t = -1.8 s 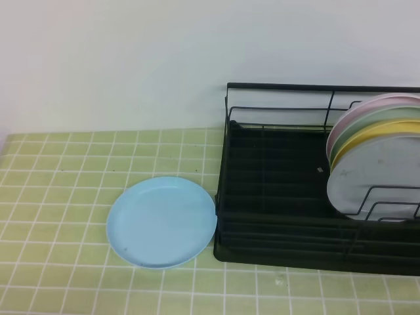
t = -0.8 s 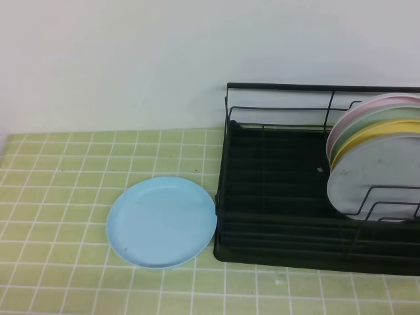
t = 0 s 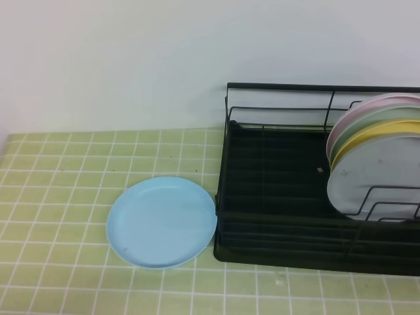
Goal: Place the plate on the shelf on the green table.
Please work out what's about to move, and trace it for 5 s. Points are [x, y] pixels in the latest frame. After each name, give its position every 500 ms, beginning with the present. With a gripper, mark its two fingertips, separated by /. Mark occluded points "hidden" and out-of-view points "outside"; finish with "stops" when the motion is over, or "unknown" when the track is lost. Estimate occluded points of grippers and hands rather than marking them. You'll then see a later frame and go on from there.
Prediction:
left gripper: outside outside outside outside outside outside [68, 196]/[68, 184] [110, 196]/[102, 179] [119, 217]/[114, 198] [134, 228]/[125, 205] [124, 229]/[123, 206]

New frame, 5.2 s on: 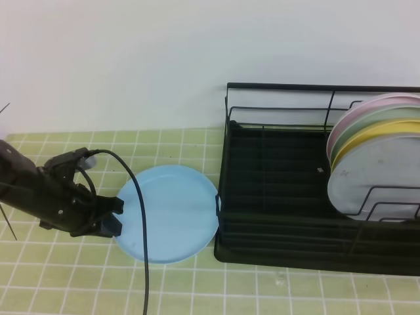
light blue plate: [166, 214] [165, 215] [159, 196] [167, 153] [202, 122] [232, 105] [245, 112] [243, 119] [239, 132] [231, 110] [253, 81]
left gripper: [120, 230]/[123, 207] [116, 220]/[120, 200] [108, 182]/[111, 170] [104, 134]/[105, 129] [109, 77]/[108, 74] [119, 37]/[116, 36] [127, 30]/[123, 27] [128, 31]/[124, 28] [130, 36]/[126, 32] [136, 53]/[123, 41] [119, 101]/[97, 82]
right gripper: outside outside outside outside outside outside outside [409, 139]/[396, 129] [339, 156]/[328, 143] [256, 142]/[267, 140] [279, 111]/[289, 114]

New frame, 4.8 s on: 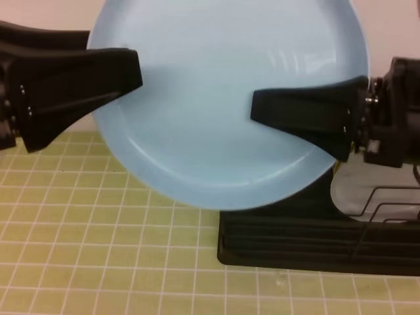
light blue plate: [227, 69] [292, 100] [358, 131] [388, 152] [395, 166] [402, 180] [402, 171] [401, 167] [402, 166] [399, 170] [389, 161]
black dish rack: [329, 180] [329, 180] [329, 180] [329, 179] [329, 179] [329, 178] [327, 169] [326, 167] [327, 167] [329, 165] [330, 163]
left gripper: [140, 70]/[115, 47] [87, 149]/[70, 133] [33, 229]/[26, 219] [18, 270]/[14, 261] [29, 283]/[23, 275] [40, 297]/[33, 288] [33, 311]/[25, 302] outside outside outside outside
right gripper: [252, 106]/[264, 108] [320, 119]/[328, 122] [387, 132]/[392, 135] outside outside outside outside outside outside outside [411, 156]/[413, 144]

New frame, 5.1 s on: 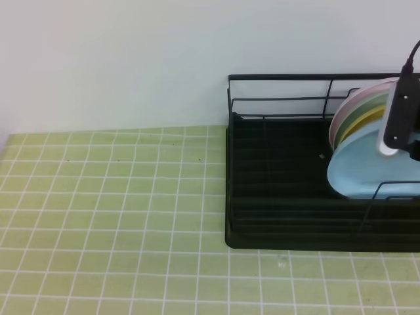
light blue plate: [387, 159] [394, 170] [397, 175] stops
right gripper: [411, 156]/[413, 144] [410, 149]/[414, 140] [411, 143]/[416, 133] outside outside outside outside outside outside outside outside

